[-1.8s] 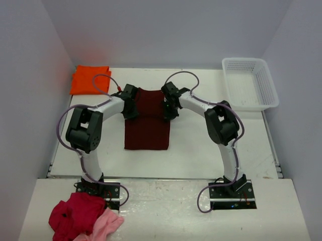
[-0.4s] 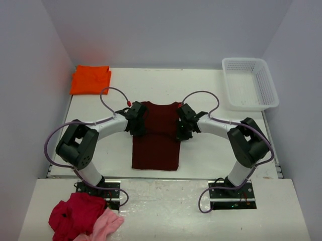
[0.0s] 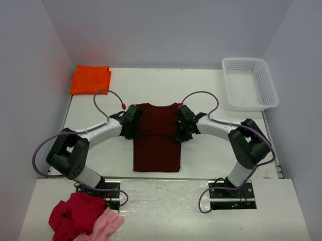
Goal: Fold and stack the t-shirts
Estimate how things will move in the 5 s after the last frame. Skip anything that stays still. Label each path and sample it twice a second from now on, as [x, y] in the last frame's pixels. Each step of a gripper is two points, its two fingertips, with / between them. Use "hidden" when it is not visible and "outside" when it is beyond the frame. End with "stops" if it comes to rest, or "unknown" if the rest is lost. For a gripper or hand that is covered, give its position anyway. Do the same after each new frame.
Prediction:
robot's left gripper: [137, 138]/[137, 138] [127, 129]/[134, 128] [130, 156]/[141, 153] [133, 165]/[143, 161] [132, 169]/[141, 166] [139, 169]/[139, 168] [139, 168]/[139, 168] [139, 168]/[139, 168] [139, 168]/[139, 168] [138, 167]/[138, 167] [138, 165]/[138, 165]
robot's right gripper: [178, 142]/[178, 142] [180, 140]/[186, 140] [181, 167]/[189, 169] [175, 165]/[184, 167] [172, 164]/[180, 167] [171, 164]/[179, 166] [170, 165]/[177, 168] [175, 168]/[182, 171] [171, 169]/[173, 170] [175, 170]/[175, 170] [178, 171]/[178, 171]

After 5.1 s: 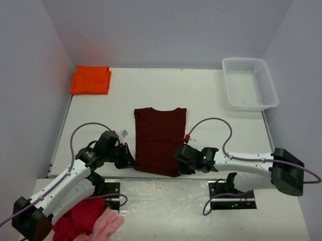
dark maroon t-shirt: [159, 142] [161, 147] [162, 137] [164, 132] [164, 131] [163, 129] [163, 129] stops
robot's left gripper: [138, 165]/[138, 165] [136, 167]/[136, 167] [139, 145]/[139, 145] [148, 127]/[148, 127] [142, 119]/[142, 119] [144, 117]/[144, 117] [135, 106]/[145, 102] [162, 120]/[162, 120] [171, 120]/[171, 120] [159, 111]/[159, 111] [157, 105]/[157, 105]
robot's right gripper: [178, 172]/[178, 172] [178, 177]/[178, 177] [182, 155]/[182, 155] [186, 132]/[186, 132] [180, 118]/[180, 118] [175, 116]/[181, 116] [171, 95]/[184, 95] [181, 125]/[181, 125] [174, 130]/[174, 130] [175, 134]/[175, 134] [173, 129]/[173, 129]

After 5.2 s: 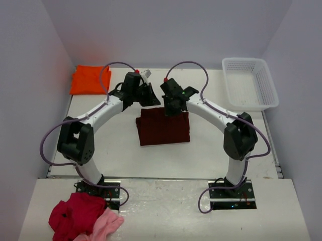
robot's left gripper: [160, 103]/[160, 103] [153, 115]/[153, 115] [147, 116]/[147, 116] [148, 114]/[148, 114] [146, 119]/[146, 119] [141, 123]/[141, 123] [142, 123]/[142, 123] [133, 119]/[135, 119] [124, 116]/[138, 112] [124, 131]/[135, 126] [134, 129]/[143, 122]
robot's right gripper: [168, 115]/[168, 115] [172, 109]/[172, 109] [179, 110]/[179, 110] [182, 107]/[182, 107] [180, 121]/[180, 121] [178, 126]/[178, 126] [178, 128]/[178, 128] [175, 123]/[175, 123] [176, 116]/[181, 116] [191, 127]/[197, 127] [195, 132]/[200, 132]

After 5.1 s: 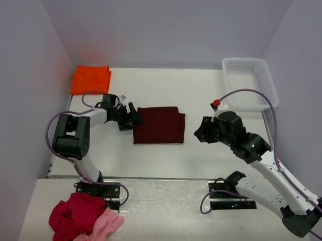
dark maroon t-shirt: [158, 126] [160, 126] [163, 126] [149, 113] [139, 102] [132, 92] [125, 82] [118, 72] [111, 70] [105, 69] [100, 71]
robot's left gripper: [134, 129]/[143, 122] [141, 128]/[147, 123] [145, 127]/[145, 127] [136, 111]/[136, 111] [126, 97]/[127, 97] [121, 84]/[122, 84] [109, 71]/[110, 72] [106, 62]/[106, 62] [102, 57]/[103, 57] [93, 60]/[94, 60] [76, 67]/[82, 66]
robot's right gripper: [195, 132]/[200, 132] [195, 132]/[201, 132] [196, 131]/[202, 131] [195, 134]/[201, 134] [193, 135]/[199, 134] [190, 138]/[195, 137] [189, 139]/[194, 138] [188, 140]/[194, 139] stops

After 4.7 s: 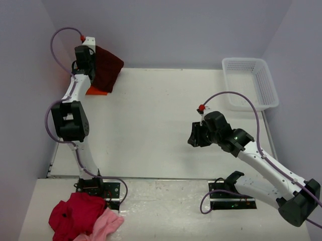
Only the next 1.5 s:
dark maroon t-shirt: [103, 69] [99, 72] [95, 75] [93, 77]
robot's left gripper: [88, 62]/[88, 62] [68, 72]/[82, 68] [70, 61]/[86, 55] [120, 55]/[120, 55]

